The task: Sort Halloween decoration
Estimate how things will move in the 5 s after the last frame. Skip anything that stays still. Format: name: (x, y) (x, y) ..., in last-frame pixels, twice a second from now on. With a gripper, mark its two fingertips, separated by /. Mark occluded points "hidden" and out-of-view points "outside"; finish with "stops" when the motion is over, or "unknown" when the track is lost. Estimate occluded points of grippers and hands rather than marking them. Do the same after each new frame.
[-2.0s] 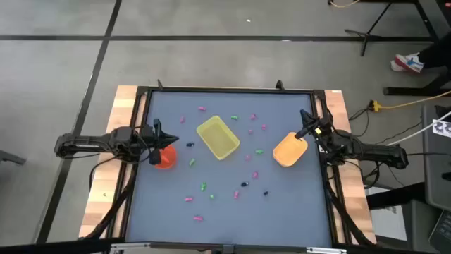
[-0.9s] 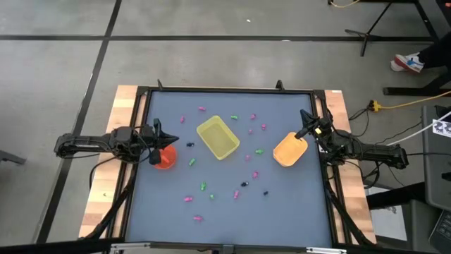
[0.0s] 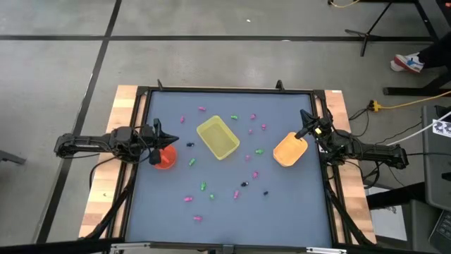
robot's right gripper: (301, 110)/(301, 110) (299, 111)/(299, 111) (283, 143)/(283, 143) (284, 138)/(284, 132) (282, 124)/(286, 116) (259, 126)/(263, 117) (253, 134)/(255, 125) (248, 135)/(249, 126) (248, 136)/(249, 127) (248, 134)/(248, 129) (245, 130)/(245, 128)

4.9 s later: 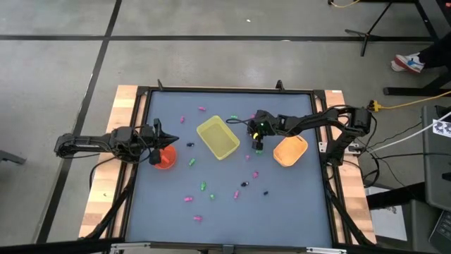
small pink toy figure: hidden (234, 123) (229, 126) (228, 129) (226, 140) stops
robot's right gripper: (247, 132)/(247, 130) (234, 123)/(234, 120) (227, 128)/(227, 125) (227, 129)/(227, 124) (226, 142)/(224, 133) (229, 172)/(225, 163) (244, 187)/(239, 179) (246, 188)/(242, 180) (244, 185)/(243, 181) (244, 184)/(243, 182) (265, 170)/(264, 168)

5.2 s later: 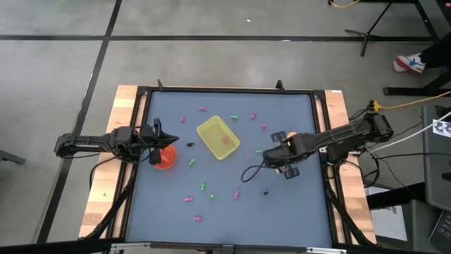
robot's left gripper: (178, 138)/(178, 138) (178, 138)/(178, 138) (175, 130)/(175, 136) (192, 151)/(190, 158) (211, 181)/(207, 188) (223, 192)/(219, 198) (217, 193)/(214, 200) (216, 195)/(213, 201) (215, 195)/(212, 201) (215, 197)/(214, 199) (215, 196)/(215, 197)
robot's right gripper: (278, 157)/(278, 155) (289, 151)/(288, 148) (289, 153)/(287, 144) (289, 154)/(287, 144) (289, 154)/(287, 144) (289, 154)/(287, 144) (289, 154)/(287, 144) (289, 154)/(287, 144) (288, 154)/(286, 144) (286, 154)/(284, 144) (274, 157)/(273, 147)

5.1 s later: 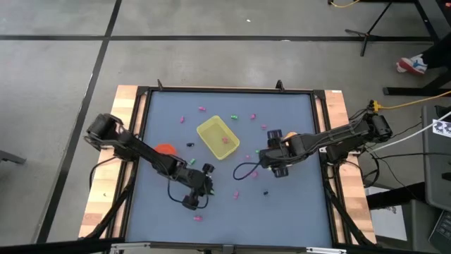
small green toy figure: (212, 193) hidden hidden hidden hidden hidden hidden hidden hidden (171, 157) (171, 157)
small pink toy figure: (255, 174) (255, 174) (255, 174) hidden hidden hidden hidden hidden hidden (217, 135) (217, 135)
robot's left gripper: (215, 193)/(214, 194) (193, 163)/(193, 164) (169, 155)/(169, 156) (168, 154)/(168, 156) (169, 153)/(171, 159) (171, 154)/(173, 159) (171, 154)/(173, 160) (174, 155)/(176, 161) (187, 160)/(189, 166) (195, 179)/(196, 184) (191, 197)/(191, 203)
robot's right gripper: (270, 158)/(268, 148) (258, 169)/(256, 159) (255, 172)/(253, 162) (255, 172)/(253, 162) (256, 180)/(252, 170) (257, 178)/(253, 170) (256, 176)/(255, 174) (242, 167)/(241, 165) (223, 148)/(222, 145) (225, 139)/(222, 131) (225, 138)/(223, 130)

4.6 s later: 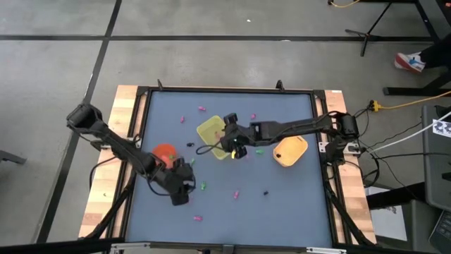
small pink toy figure: (188, 199) (188, 199) (188, 199) hidden hidden hidden hidden (223, 134) hidden hidden hidden
robot's left gripper: (195, 184)/(195, 190) (191, 198)/(191, 204) (191, 198)/(190, 203) (190, 200)/(190, 202) (196, 202)/(196, 203) (218, 183)/(218, 184) (226, 153)/(226, 154) (225, 136)/(225, 136) (222, 128)/(225, 131) stops
robot's right gripper: (225, 138)/(223, 130) (225, 138)/(223, 130) (225, 138)/(223, 130) (225, 138)/(223, 130) (232, 136)/(229, 128) (254, 143)/(252, 134) (272, 164)/(270, 155) (269, 177)/(267, 167) (267, 182)/(265, 173) (264, 192)/(262, 182) (265, 198)/(263, 190)

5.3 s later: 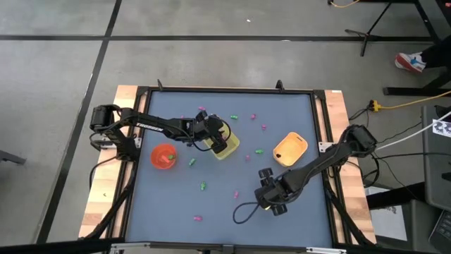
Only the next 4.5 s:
robot's right gripper: (265, 198)/(262, 189) (265, 196)/(262, 188) (264, 193)/(263, 190) (268, 190)/(267, 187) (278, 162)/(278, 160) (289, 149)/(288, 147) (287, 149)/(287, 146) (287, 151)/(286, 144) stops

